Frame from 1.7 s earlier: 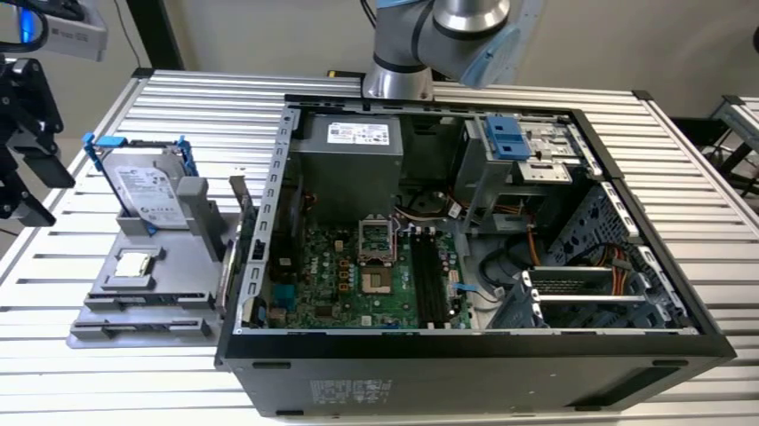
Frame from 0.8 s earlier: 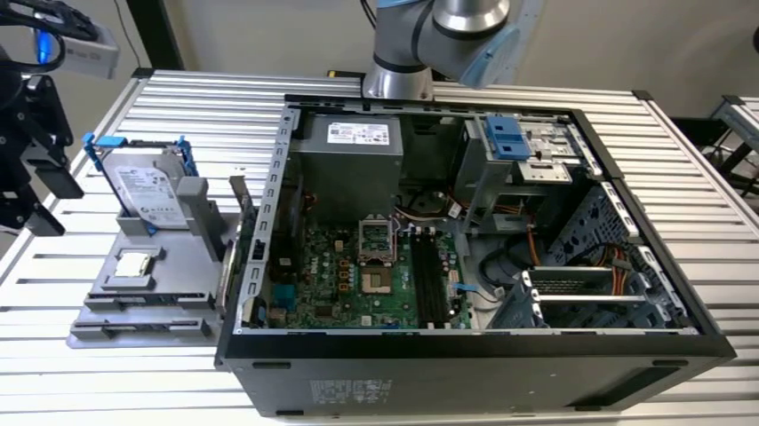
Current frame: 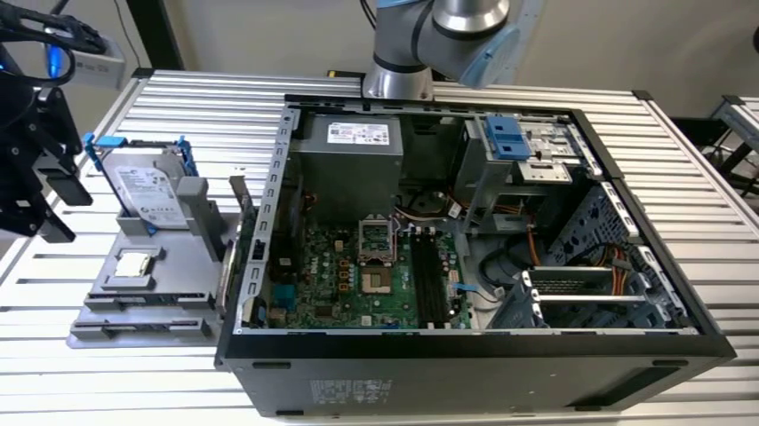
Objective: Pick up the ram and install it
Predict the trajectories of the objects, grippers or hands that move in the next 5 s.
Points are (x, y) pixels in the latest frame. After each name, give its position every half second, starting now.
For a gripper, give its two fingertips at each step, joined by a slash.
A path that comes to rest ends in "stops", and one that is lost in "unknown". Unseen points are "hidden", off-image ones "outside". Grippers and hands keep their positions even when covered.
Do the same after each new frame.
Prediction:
gripper: (83, 175)/(46, 252) (84, 176)/(47, 252) (87, 181)/(51, 257) (91, 187)/(56, 262) (95, 193)/(61, 268) (98, 201)/(65, 276) (101, 209)/(69, 284) (104, 214)/(73, 289) (107, 221)/(77, 295) (109, 229)/(80, 304) (112, 236)/(83, 311)

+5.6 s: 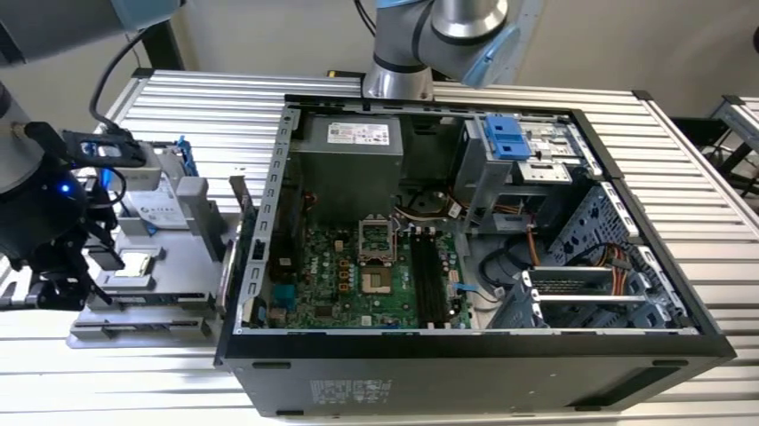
gripper: (116, 243)/(87, 318) (118, 249)/(90, 323) (121, 253)/(93, 327) (124, 259)/(96, 333) (126, 266)/(98, 340) (128, 272)/(101, 345) (131, 277)/(105, 349) (134, 281)/(108, 353) (136, 285)/(110, 356) stops

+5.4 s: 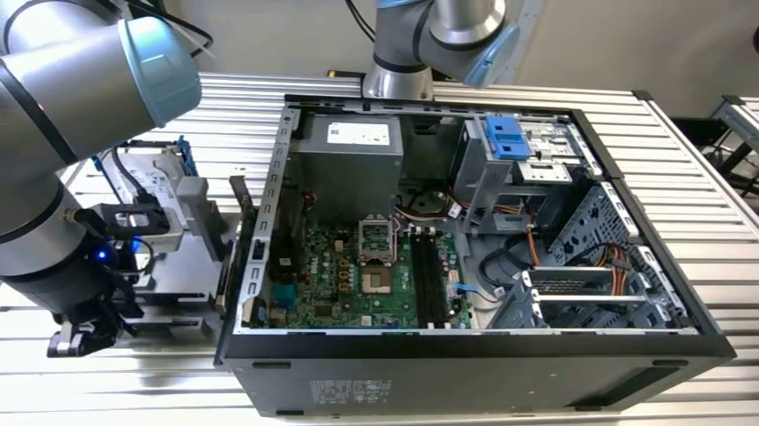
RAM stick: (140, 328) (140, 328) (140, 328) (140, 328) (140, 328) (140, 328) (138, 325) (136, 322) (133, 320) (130, 317) (126, 314)
gripper: (137, 286)/(111, 357) (137, 286)/(111, 357) (137, 286)/(111, 357) (129, 324)/(129, 324) (129, 324)/(129, 324) (129, 324)/(129, 324) (128, 323)/(128, 323) (126, 321)/(126, 321) (124, 319)/(124, 319) (122, 316)/(122, 316) (119, 314)/(119, 314)

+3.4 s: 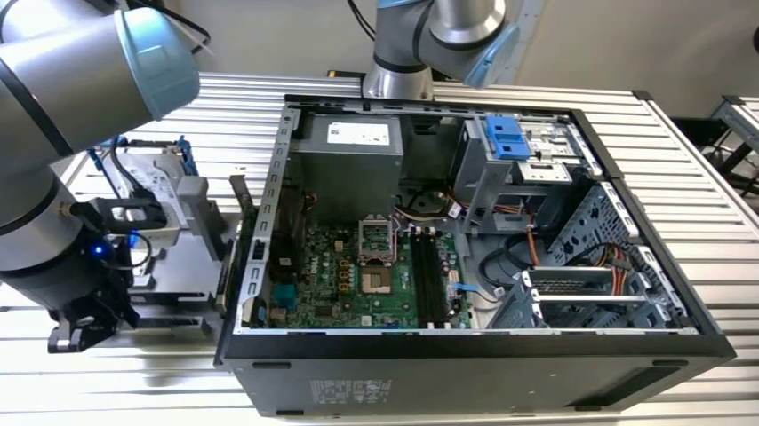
RAM stick: (136, 323) (133, 320) (130, 317) (127, 315) (124, 312) (121, 308) (118, 305) (114, 301) (111, 298) (108, 295) (105, 291)
gripper: (127, 322)/(127, 322) (124, 319)/(124, 319) (122, 317)/(122, 317) (119, 314)/(119, 314) (117, 311)/(117, 311) (114, 308)/(114, 308) (111, 305)/(111, 305) (106, 300)/(106, 300) (104, 297)/(104, 297) (100, 294)/(100, 294) (96, 290)/(96, 290)

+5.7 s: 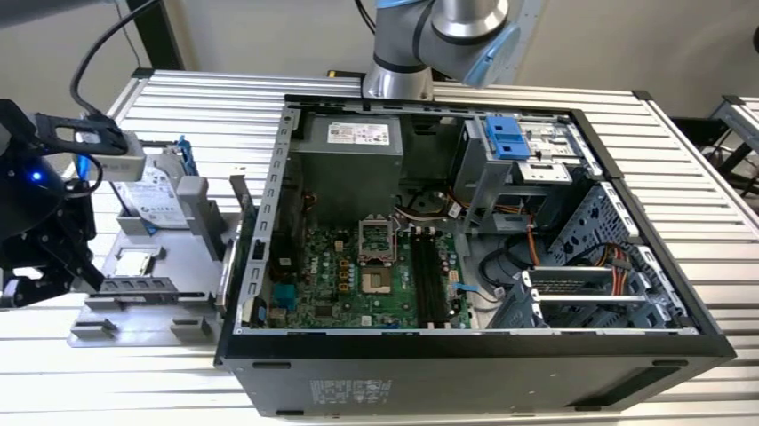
RAM stick: (100, 285) (97, 283) (95, 280) (93, 278) (91, 275) (88, 272) (85, 269) (82, 265) (79, 262) (75, 259) (72, 255)
gripper: (91, 283)/(91, 283) (88, 281)/(88, 281) (86, 278)/(86, 278) (83, 276)/(83, 276) (81, 273)/(81, 273) (78, 270)/(78, 270) (75, 267)/(75, 267) (72, 263)/(72, 263) (68, 260)/(68, 260) (65, 256)/(65, 256) (62, 253)/(62, 253)

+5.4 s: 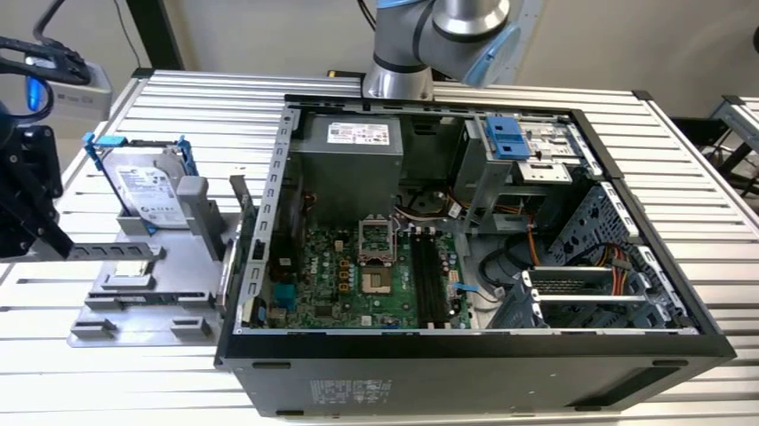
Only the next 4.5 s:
RAM stick: (69, 252) (65, 249) (60, 245) (55, 240) (48, 233) (40, 225) (32, 216) (35, 212) (46, 209) (57, 207)
gripper: (59, 250)/(59, 250) (56, 246)/(56, 246) (53, 243)/(53, 243) (48, 237)/(48, 237) (41, 231)/(41, 231) (34, 222)/(34, 222) (25, 214)/(25, 214) (18, 206)/(18, 206) (22, 205)/(22, 205) (52, 205)/(52, 205)

